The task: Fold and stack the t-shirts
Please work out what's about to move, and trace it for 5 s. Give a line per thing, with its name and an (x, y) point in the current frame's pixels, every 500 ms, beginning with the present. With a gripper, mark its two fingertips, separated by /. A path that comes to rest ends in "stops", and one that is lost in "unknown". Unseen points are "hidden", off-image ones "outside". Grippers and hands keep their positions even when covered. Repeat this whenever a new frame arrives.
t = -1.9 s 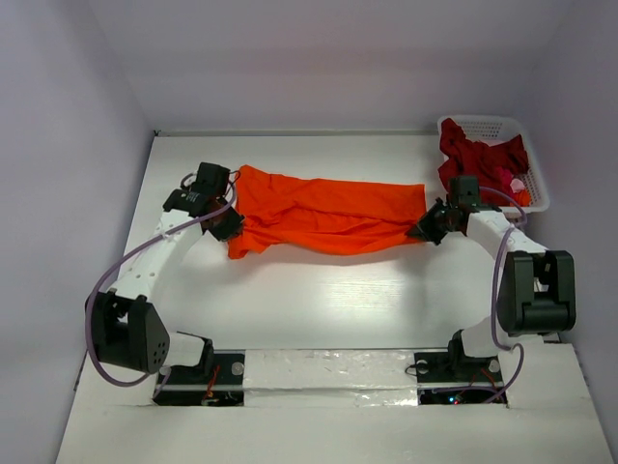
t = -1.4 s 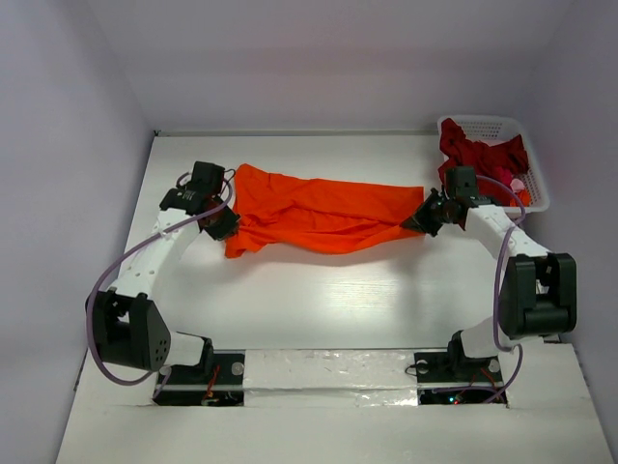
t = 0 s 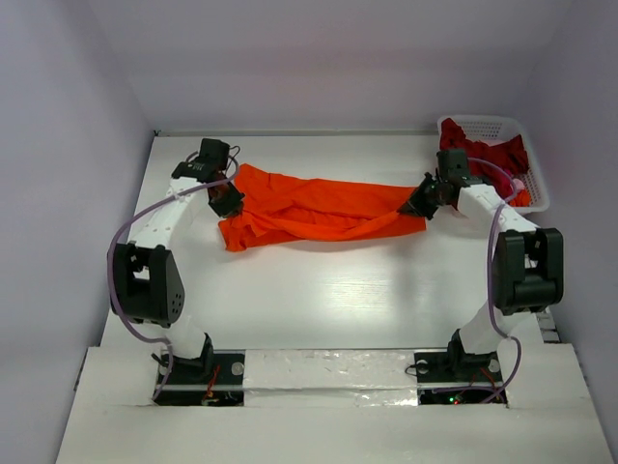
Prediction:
robot's left gripper: (237, 213)/(239, 211) (233, 209)/(234, 208) (234, 210)/(236, 208) (235, 205)/(237, 203) (234, 203)/(236, 201) (233, 201)/(235, 200) (234, 198)/(236, 197) (233, 197)/(235, 195) stops
robot's right gripper: (398, 211)/(398, 211) (399, 209)/(399, 209) (398, 210)/(398, 210) (397, 211)/(397, 211) (393, 208)/(393, 208) (391, 198)/(391, 198) (386, 194)/(393, 201) (387, 172)/(404, 184) (358, 203)/(360, 204) (358, 208)/(358, 208) (355, 205)/(355, 205)

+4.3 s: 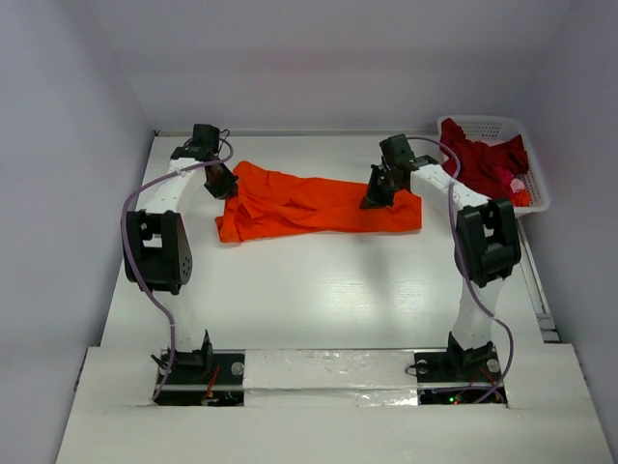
robot's left gripper: (233, 196)/(235, 194) (235, 195)/(237, 193) (235, 190)/(236, 189) (235, 188)/(236, 187) (236, 194)/(238, 192) (231, 196)/(233, 195) (208, 188)/(224, 169) (213, 207)/(223, 195) (218, 210)/(227, 198) (217, 207)/(225, 198) (220, 203)/(224, 198)
robot's right gripper: (360, 207)/(360, 207) (355, 206)/(355, 206) (354, 205)/(354, 205) (350, 211)/(350, 211) (348, 218)/(348, 218) stops

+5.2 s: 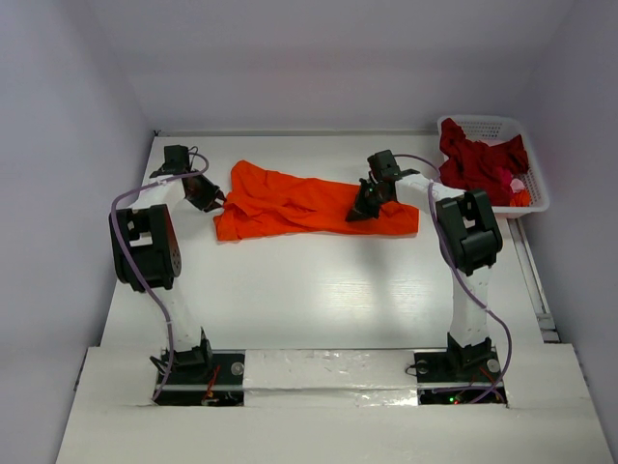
robot's left gripper: (220, 204)/(224, 200) (222, 203)/(223, 201) (223, 188)/(224, 186) (226, 186)/(227, 184) (229, 175)/(230, 173) (247, 167)/(248, 163) (245, 169)/(250, 153) (229, 173)/(240, 161) (254, 215)/(262, 209) (260, 232)/(268, 227) (262, 241)/(270, 235)
robot's right gripper: (347, 220)/(347, 220) (347, 220)/(347, 220) (347, 220)/(347, 220) (347, 225)/(347, 225) (344, 236)/(344, 236) (341, 239)/(341, 239) (337, 241)/(337, 241) (331, 213)/(341, 216) (346, 209)/(346, 209) (350, 222)/(350, 222) (351, 208)/(351, 208)

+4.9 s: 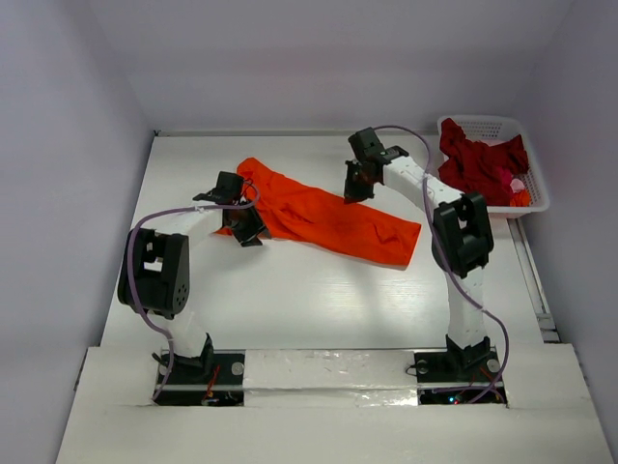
robot's left gripper: (262, 242)/(270, 236) (263, 242)/(271, 237) (263, 235)/(271, 230) (261, 233)/(269, 227) (260, 234)/(267, 229) (258, 233)/(265, 228) stops
robot's right gripper: (346, 202)/(346, 202) (359, 223)/(359, 223) (365, 235)/(365, 235) (365, 235)/(365, 235) (380, 230)/(380, 230) (394, 226)/(394, 226) (389, 220)/(389, 220) (379, 237)/(382, 238) (381, 241)/(384, 242) (383, 237)/(385, 238) (383, 237)/(384, 237)

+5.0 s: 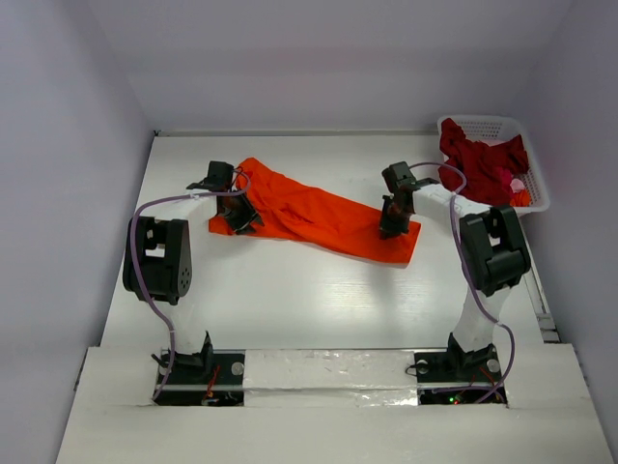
robot's left gripper: (256, 230)/(262, 224) (254, 230)/(261, 225) (254, 231)/(261, 225) (251, 229)/(258, 224) (248, 225)/(255, 219) (253, 225)/(259, 220) (254, 226)/(260, 220) (248, 215)/(253, 209) (250, 205)/(255, 200) stops
robot's right gripper: (383, 237)/(383, 237) (384, 235)/(384, 235) (394, 208)/(394, 208) (394, 209)/(404, 213) (399, 209)/(399, 209) (382, 225)/(382, 225) (373, 237)/(373, 237) (364, 258)/(364, 258) (349, 292)/(349, 292) (327, 263)/(327, 263) (348, 256)/(348, 256)

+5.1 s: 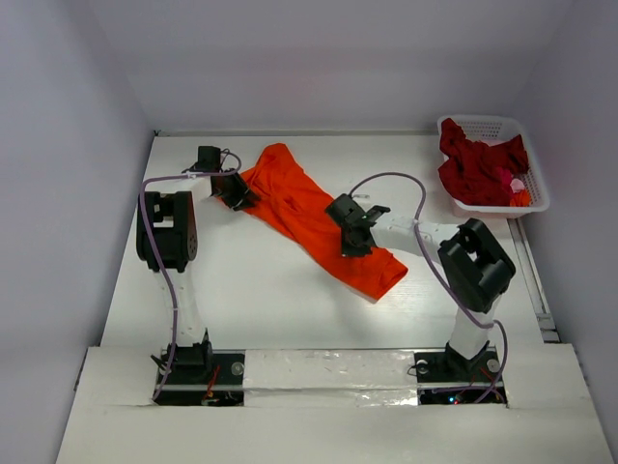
orange t-shirt: (312, 220) (312, 220) (314, 226) (315, 237) (318, 241) (321, 241) (322, 241) (325, 243) (328, 246) stops
robot's left gripper: (254, 205)/(259, 200) (253, 206)/(258, 201) (253, 207)/(258, 202) (258, 204)/(263, 199) (273, 197)/(278, 193) (275, 198)/(280, 193) (278, 198)/(283, 193) (290, 192)/(295, 188) (300, 191)/(306, 186) (300, 192)/(309, 184) (279, 185)/(299, 170)
robot's right gripper: (353, 253)/(353, 253) (358, 246)/(358, 246) (358, 259)/(358, 259) (344, 290)/(344, 290) (321, 312)/(321, 312) (322, 294)/(322, 294) (344, 306)/(344, 306) (337, 309)/(337, 309) (329, 315)/(329, 315) (329, 315)/(329, 315) (323, 308)/(347, 306)

